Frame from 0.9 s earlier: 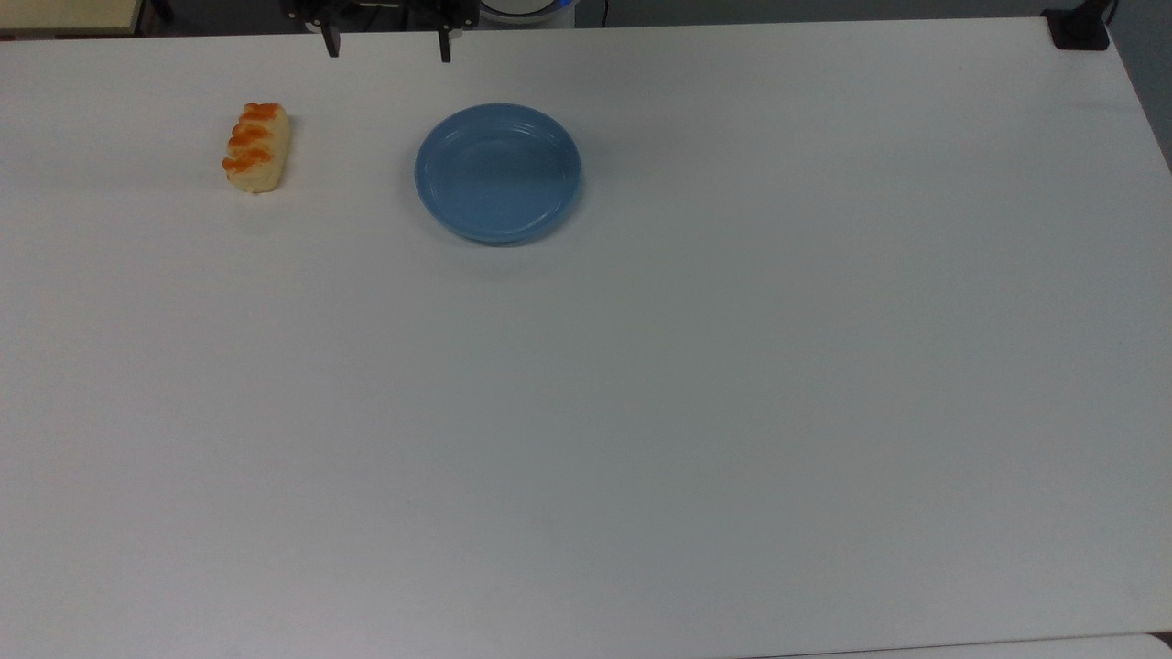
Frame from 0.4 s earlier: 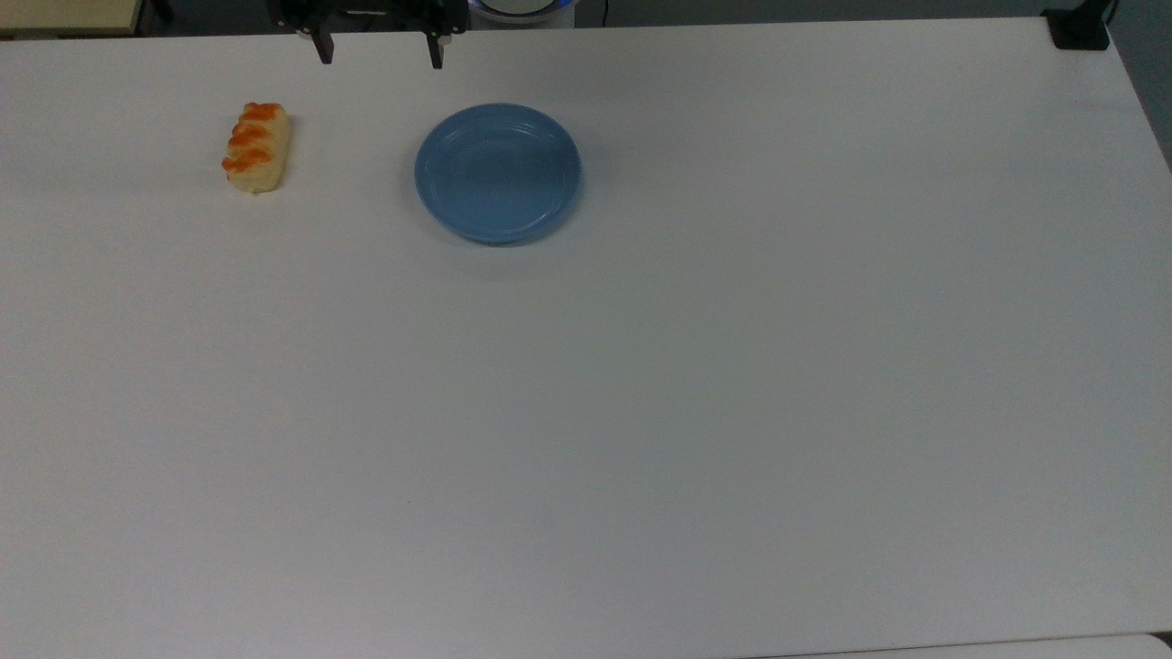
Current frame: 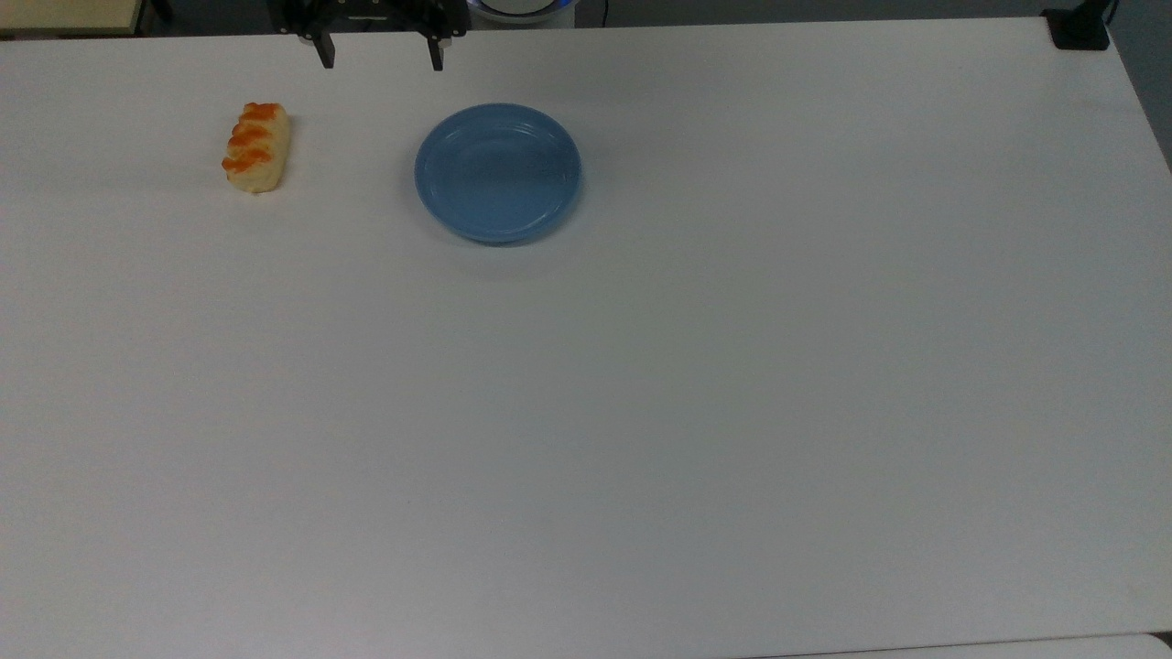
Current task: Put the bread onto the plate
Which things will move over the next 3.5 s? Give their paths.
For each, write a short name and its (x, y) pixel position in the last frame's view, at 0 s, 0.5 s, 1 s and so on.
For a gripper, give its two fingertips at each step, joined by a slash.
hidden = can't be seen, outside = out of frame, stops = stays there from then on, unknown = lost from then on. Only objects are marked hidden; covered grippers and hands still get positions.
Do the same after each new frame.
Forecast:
toy bread loaf: (258, 148) (258, 148) (258, 148) (258, 154) (335, 170) (510, 185) (524, 187) (524, 187)
robot gripper: (328, 68)/(438, 70) (261, 130)/(356, 132) (211, 134)/(296, 141) (231, 147)/(281, 151) (318, 167)/(351, 168) (492, 183)/(528, 182) (473, 170)/(558, 170) (403, 103)/(513, 110)

